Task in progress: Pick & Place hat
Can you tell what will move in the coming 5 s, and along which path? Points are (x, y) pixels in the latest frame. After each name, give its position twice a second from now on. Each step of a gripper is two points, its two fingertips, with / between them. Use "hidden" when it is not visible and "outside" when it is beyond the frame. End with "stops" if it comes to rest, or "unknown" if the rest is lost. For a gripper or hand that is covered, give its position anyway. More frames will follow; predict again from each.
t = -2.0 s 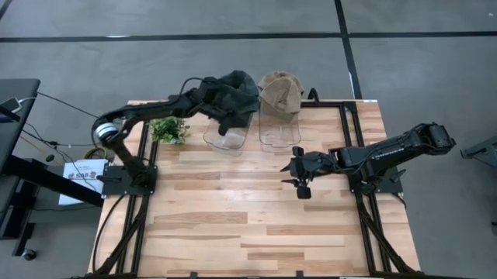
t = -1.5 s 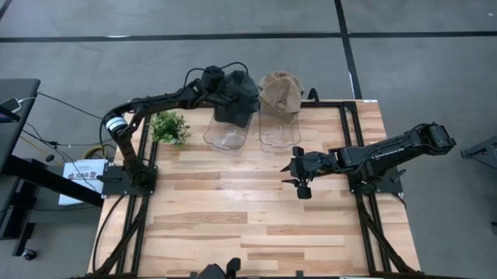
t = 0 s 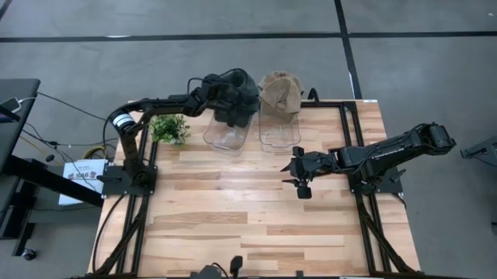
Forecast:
robot's left gripper: (254, 113)/(254, 114) (256, 95)/(256, 95) (255, 95)/(255, 96) (237, 134)/(237, 134) (220, 169)/(220, 169) (207, 182)/(207, 183) (203, 190)/(203, 190) (201, 189)/(201, 190) (203, 182)/(203, 182) (207, 175)/(207, 176) (201, 175)/(201, 175)
robot's right gripper: (282, 181)/(281, 172) (282, 180)/(281, 172) (284, 171)/(285, 162) (284, 182)/(284, 173) (287, 199)/(285, 189) (313, 192)/(310, 182) (320, 201)/(315, 192) (317, 202)/(313, 193) (316, 203)/(312, 195) (317, 205)/(313, 196) (319, 207)/(314, 199)

